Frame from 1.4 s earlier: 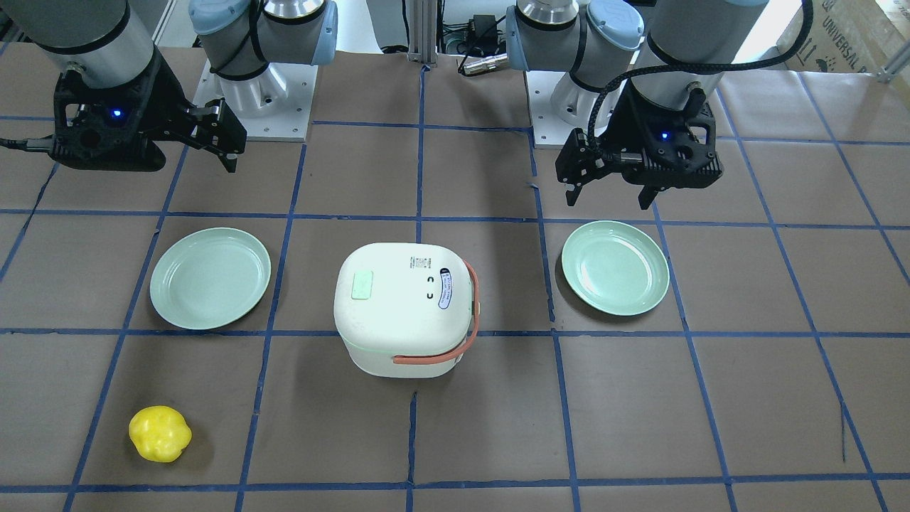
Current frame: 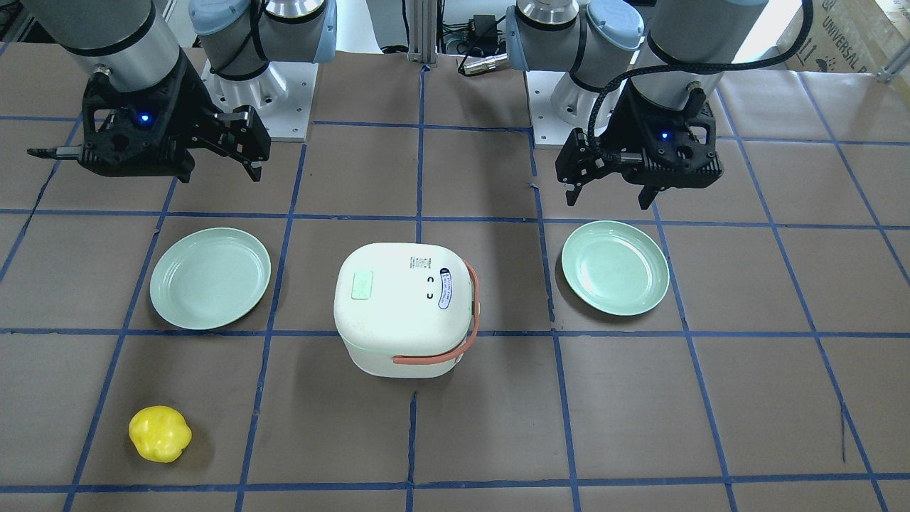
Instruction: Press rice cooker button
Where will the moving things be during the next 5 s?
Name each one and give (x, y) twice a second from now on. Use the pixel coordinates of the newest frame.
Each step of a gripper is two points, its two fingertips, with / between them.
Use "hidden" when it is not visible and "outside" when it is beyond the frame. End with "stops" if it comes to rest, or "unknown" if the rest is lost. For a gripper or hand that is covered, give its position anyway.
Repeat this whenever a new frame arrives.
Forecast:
robot's right gripper: (255, 177)/(191, 177) (315, 218)/(251, 218) (354, 257)/(313, 259) (340, 264)/(340, 264) (346, 274)/(345, 274) (352, 276)/(352, 276) (354, 280)/(354, 280) stops

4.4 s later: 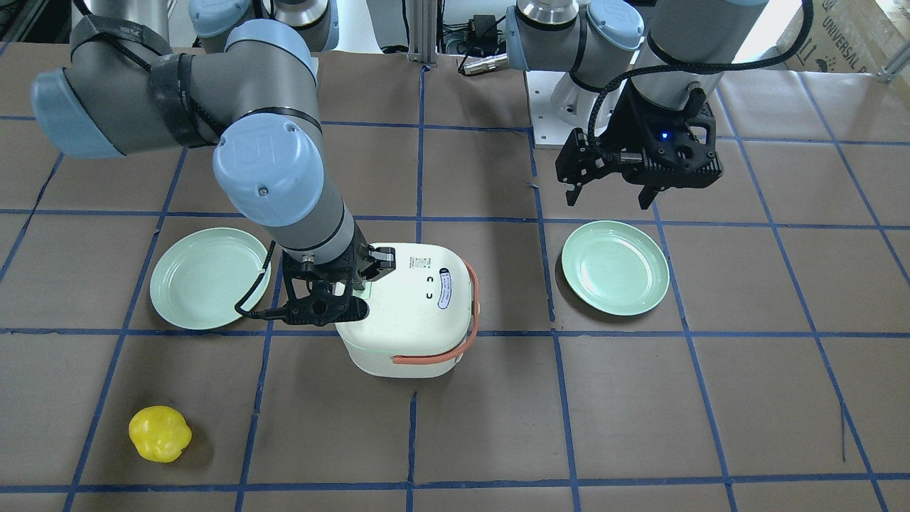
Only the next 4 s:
white rice cooker lid: (404, 296) (407, 290) (410, 284) (414, 278) (444, 270) (465, 265) stops
robot's right gripper: (357, 284)/(357, 284) (357, 284)/(357, 284) (355, 280)/(355, 280) (364, 248)/(327, 250) (353, 231)/(277, 233) (306, 230)/(229, 235) (258, 201)/(183, 207) (236, 196)/(161, 199) (237, 196)/(163, 199)

